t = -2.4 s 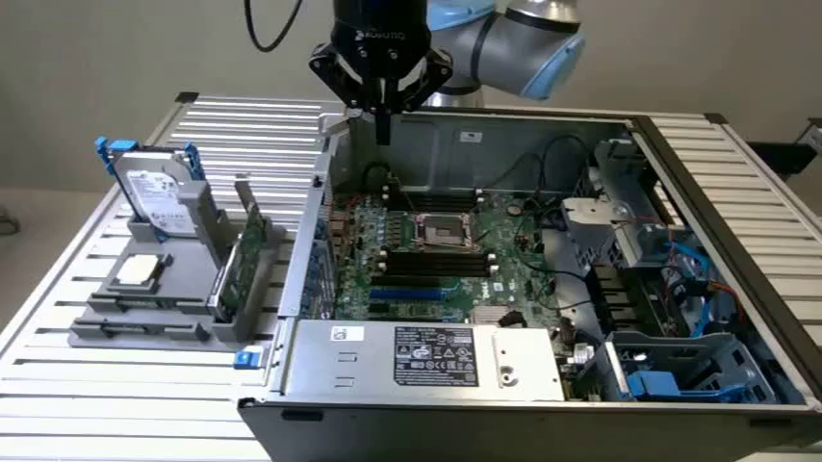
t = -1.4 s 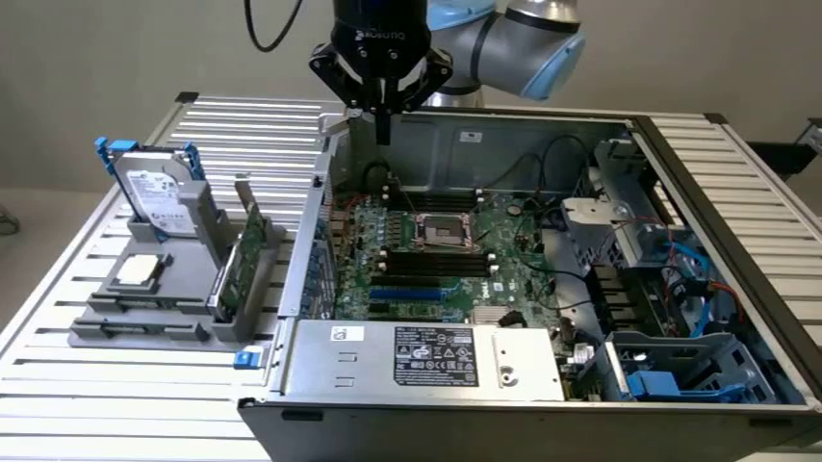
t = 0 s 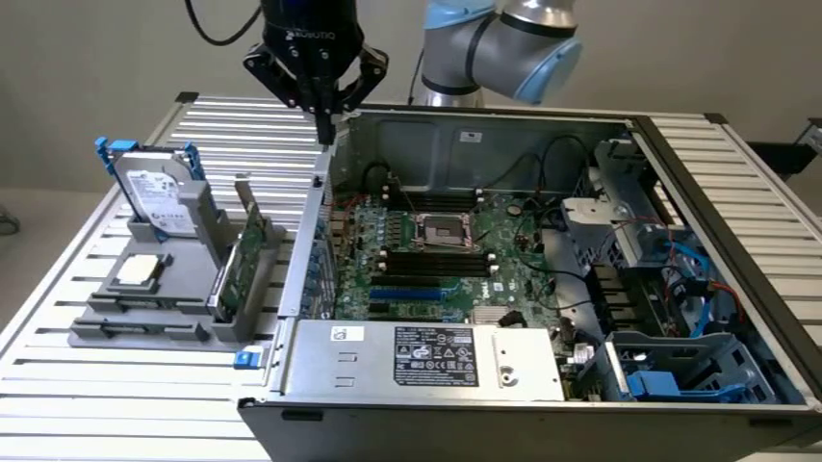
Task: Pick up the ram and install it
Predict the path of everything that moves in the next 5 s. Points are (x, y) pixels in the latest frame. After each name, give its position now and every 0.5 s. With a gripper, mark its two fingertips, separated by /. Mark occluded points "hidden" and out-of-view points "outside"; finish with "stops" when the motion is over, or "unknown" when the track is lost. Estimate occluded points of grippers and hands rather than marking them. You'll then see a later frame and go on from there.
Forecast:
gripper: (326, 138)/(326, 138) (303, 139)/(302, 139) (279, 141)/(278, 141) (255, 142)/(255, 142) (233, 144)/(232, 144) (211, 147)/(211, 147) (191, 151)/(190, 151) (173, 153)/(173, 153) (158, 158)/(158, 158) (142, 165)/(141, 165) (129, 175)/(128, 175)

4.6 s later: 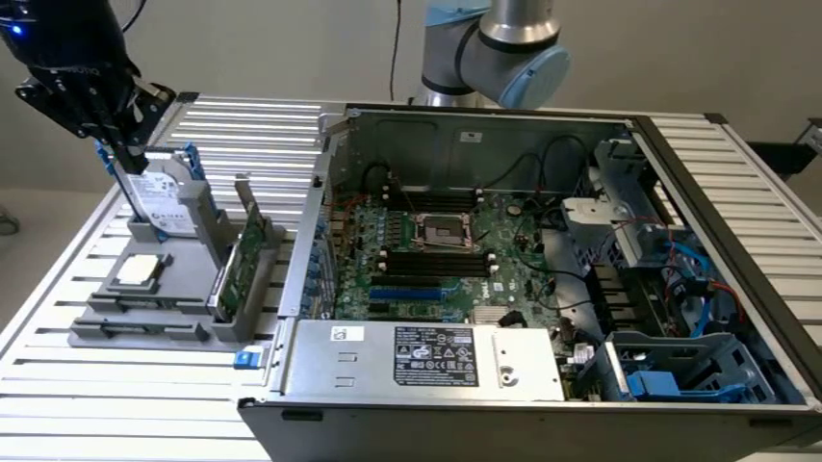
gripper: (139, 166)/(138, 166) (127, 178)/(126, 178) (121, 187)/(121, 187) (120, 192)/(119, 192) (120, 195)/(119, 195) (117, 200)/(116, 200) stops

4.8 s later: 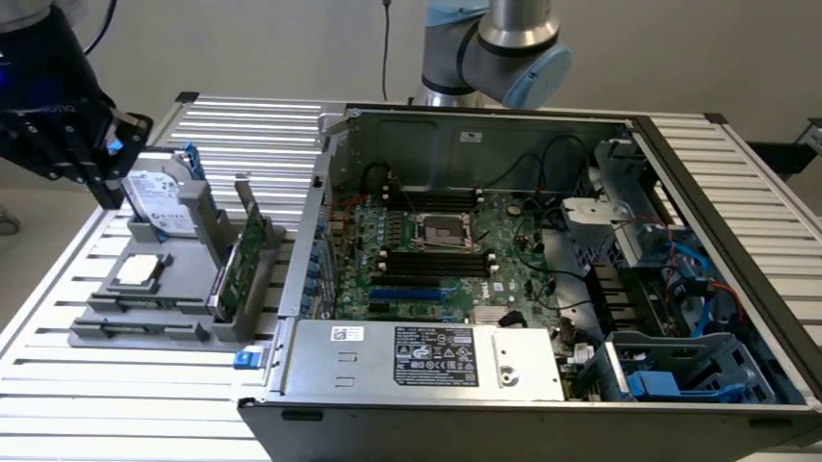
gripper: (114, 202)/(113, 202) (113, 204)/(113, 204) (113, 205)/(113, 205) (113, 207)/(113, 207) (114, 209)/(113, 209) (114, 211)/(114, 212) (115, 214)/(114, 214) (116, 216)/(115, 216) (116, 219)/(116, 219) stops

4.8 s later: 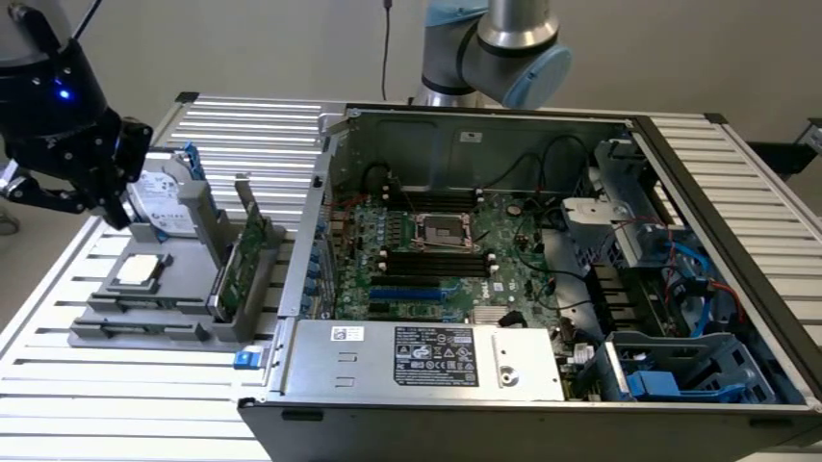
gripper: (118, 223)/(118, 223) (119, 225)/(119, 226) (120, 228)/(120, 228) (122, 230)/(121, 230) (123, 232)/(123, 232) (125, 234)/(124, 234) (124, 235)/(124, 235) (126, 231)/(115, 245) (122, 243)/(109, 262) (121, 256)/(108, 276) (122, 267)/(109, 287)

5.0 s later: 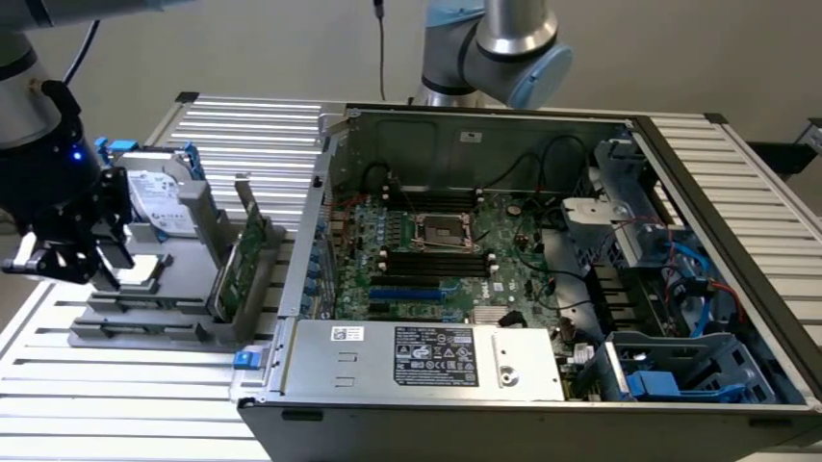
gripper: (122, 267)/(109, 287) (123, 277)/(109, 298) (124, 288)/(110, 309) (125, 296)/(112, 317) (129, 301)/(117, 322) (133, 305)/(121, 327) (136, 310)/(125, 331) (140, 314)/(129, 335) (144, 315)/(133, 336) (148, 315)/(138, 336) (150, 316)/(140, 337)

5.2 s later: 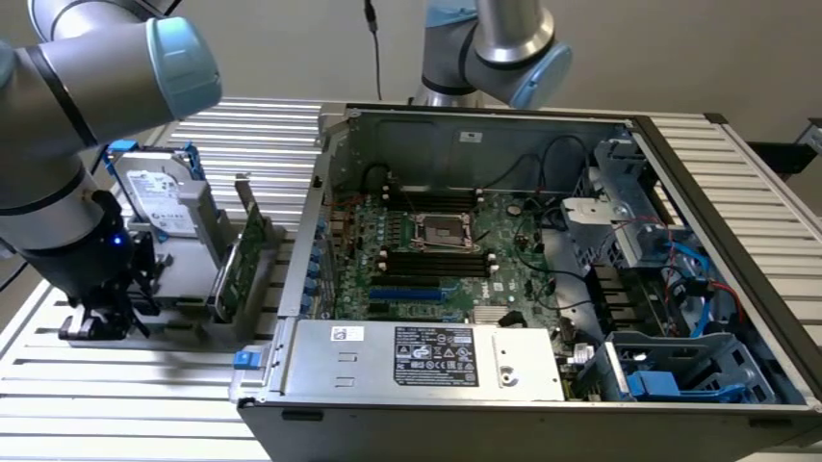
RAM stick: (136, 327) (136, 327) (136, 327) (136, 327) (136, 327) (138, 327) (139, 326) (136, 322) (132, 317) (126, 309) (118, 298)
gripper: (149, 316)/(139, 336) (147, 316)/(137, 337) (147, 316)/(137, 337) (147, 317)/(137, 337) (147, 317)/(137, 338) (145, 324)/(141, 332) (144, 327)/(142, 329) (144, 326)/(142, 329) (139, 321)/(137, 323) (131, 310)/(129, 313) (122, 299)/(120, 302)

